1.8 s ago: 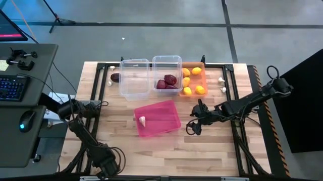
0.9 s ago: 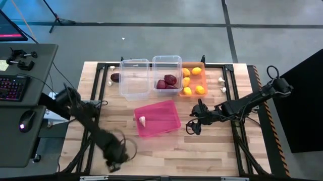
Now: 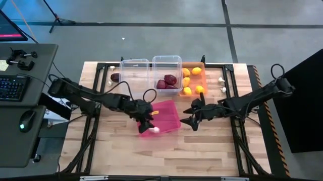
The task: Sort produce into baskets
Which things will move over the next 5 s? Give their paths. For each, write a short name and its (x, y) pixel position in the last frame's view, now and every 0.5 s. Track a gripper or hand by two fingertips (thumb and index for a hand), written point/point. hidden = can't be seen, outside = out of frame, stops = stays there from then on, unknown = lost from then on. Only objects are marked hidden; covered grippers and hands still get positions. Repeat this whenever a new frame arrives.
long-stemmed white garlic bulb: (154, 130) (163, 126) stops
robot's left gripper: (153, 120)/(154, 126) (150, 99)/(152, 106) (137, 72)/(141, 78) (144, 73)/(146, 75) (138, 54)/(138, 55) (136, 52)/(136, 54) stops
robot's right gripper: (180, 120)/(183, 112) (184, 102)/(190, 95) (213, 90)/(224, 91) (216, 89)/(225, 91) (220, 87)/(229, 90) (220, 90)/(227, 92) (218, 86)/(225, 87) (218, 90)/(226, 91) (217, 90)/(224, 90) (218, 91)/(221, 91) (219, 84)/(221, 84)

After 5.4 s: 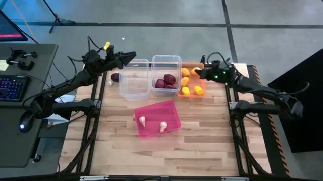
small white garlic bulb: (197, 69) (175, 97) (168, 114) (169, 117) (169, 120) stops
small white garlic bulb: hidden hidden (221, 80) hidden hidden hidden hidden hidden (185, 79) (169, 109) (165, 111)
robot's right gripper: (196, 71)/(197, 71) (173, 104)/(174, 103) (169, 110)/(171, 104) (197, 84)/(204, 80) (217, 81)/(224, 84) (220, 80)/(225, 85) (220, 79)/(224, 85) (221, 78)/(222, 79) (183, 80)/(185, 79) (168, 111)/(169, 108) (163, 102)/(166, 95)

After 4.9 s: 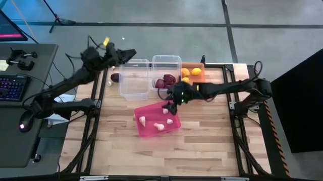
empty clear plastic container: (134, 79) (134, 79) (135, 79) (135, 80) (141, 81) stops
clear plastic container of onions: (166, 75) (166, 75) (166, 75) (166, 75) (172, 75) stops
orange basket of lemons: (191, 80) (191, 80) (192, 80) (192, 80) (197, 80) stops
robot's left gripper: (136, 52)/(135, 50) (114, 52)/(122, 51) (110, 66)/(118, 64) (111, 71)/(120, 70) (119, 71)/(127, 70) (111, 69)/(119, 69) (111, 71)/(119, 73) (113, 72)/(123, 76) (109, 72)/(118, 78) (112, 74)/(120, 81) (113, 73)/(120, 81)
robot's right gripper: (162, 107)/(165, 101) (166, 93)/(170, 88) (167, 95)/(170, 89) (167, 93)/(171, 88) (171, 85)/(175, 80) (171, 84)/(175, 79) stops

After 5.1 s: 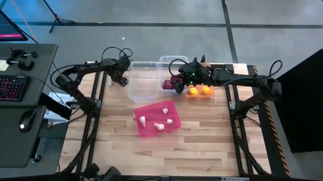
dark purple onion: (116, 77) (116, 77) (113, 75) (119, 56) (157, 68) (170, 69) (169, 81) stops
robot's left gripper: (113, 73)/(121, 81) (113, 74)/(120, 82) (109, 73)/(114, 77) (116, 57)/(123, 59) (156, 66)/(161, 70) (169, 67)/(174, 72) (167, 67)/(172, 73) (141, 58)/(149, 66) (110, 76)/(121, 80) (105, 81)/(117, 85) (106, 84)/(118, 87)
robot's right gripper: (171, 82)/(175, 77) (171, 83)/(175, 77) (170, 83)/(175, 77) (172, 73)/(176, 67) (190, 57)/(195, 52) (189, 58)/(195, 52) (189, 57)/(195, 52) (189, 57)/(195, 52) (184, 61)/(190, 55) (184, 62)/(190, 56) (185, 65)/(191, 59)

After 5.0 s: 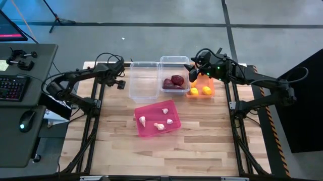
robot's left gripper: (106, 84)/(118, 87) (105, 86)/(117, 87) (108, 83)/(119, 83) (110, 84)/(117, 85) (112, 85)/(113, 85) (112, 82)/(113, 82) (110, 83)/(115, 84) (108, 87)/(116, 88) (108, 90)/(116, 91) (113, 86)/(114, 86) (116, 56)/(119, 57)

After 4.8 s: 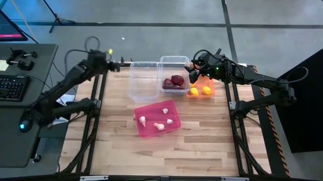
hand on the left: outside outside outside outside outside outside (110, 173)/(104, 171) (110, 169)/(104, 168) (111, 165)/(105, 164) (111, 161)/(104, 161) (108, 158)/(101, 159)
robot's left gripper: (112, 65)/(115, 65) (141, 83)/(142, 85) (146, 111)/(146, 116) (150, 95)/(150, 103) (112, 64)/(119, 65) (111, 67)/(119, 66) (112, 67)/(118, 66) (111, 65)/(117, 64) (112, 67)/(116, 65) (112, 66)/(115, 64) (112, 64)/(113, 62)
robot's right gripper: (185, 67)/(191, 61) (185, 66)/(192, 61) (185, 67)/(192, 61) (186, 69)/(191, 63) (186, 68)/(192, 62) (186, 66)/(192, 60) (186, 65)/(192, 59) (187, 63)/(193, 58) (188, 62)/(194, 56) (189, 60)/(195, 54) (192, 58)/(198, 52)

